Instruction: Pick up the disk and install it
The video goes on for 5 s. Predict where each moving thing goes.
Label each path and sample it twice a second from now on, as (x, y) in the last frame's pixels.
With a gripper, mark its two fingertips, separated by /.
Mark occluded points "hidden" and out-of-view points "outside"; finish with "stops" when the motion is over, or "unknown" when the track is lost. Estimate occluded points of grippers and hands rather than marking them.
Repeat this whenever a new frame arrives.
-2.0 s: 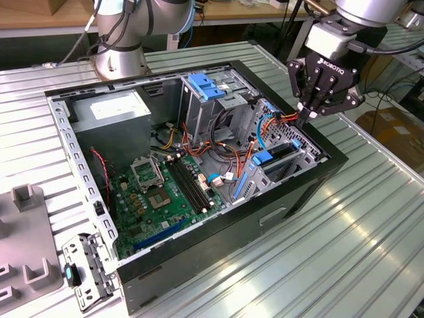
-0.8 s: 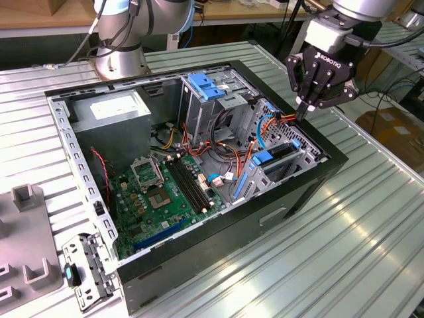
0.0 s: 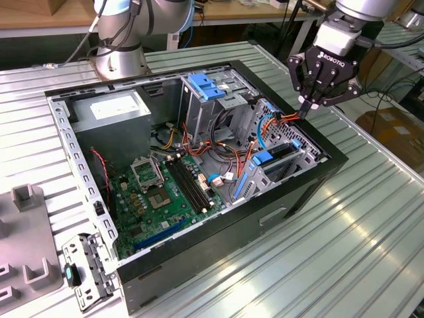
gripper: (304, 112)/(304, 113) (306, 110)/(307, 110) (307, 109)/(308, 109) (307, 108)/(307, 109) (307, 108)/(307, 108) (306, 108)/(307, 108) (307, 108)/(307, 108) (302, 105)/(309, 107) (299, 105)/(307, 107) stops

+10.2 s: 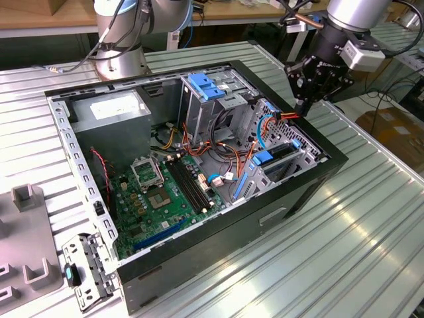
gripper: (298, 110)/(302, 110) (298, 110)/(301, 111) (296, 111)/(299, 111) (294, 112)/(297, 112) (292, 113)/(295, 113) stops

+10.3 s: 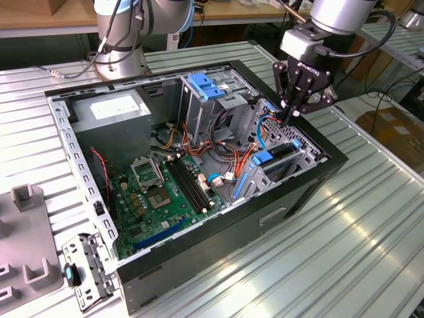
multicolored SATA power cable: (272, 120) (272, 120) (272, 122) (274, 125) (273, 126) (273, 128) (272, 130) stops
gripper: (287, 118)/(289, 120) (287, 118)/(289, 120) (287, 121)/(289, 123) (290, 126)/(292, 128) (289, 131)/(292, 133) (288, 132)/(291, 134) (288, 134)/(290, 136) (288, 137)/(290, 139) stops

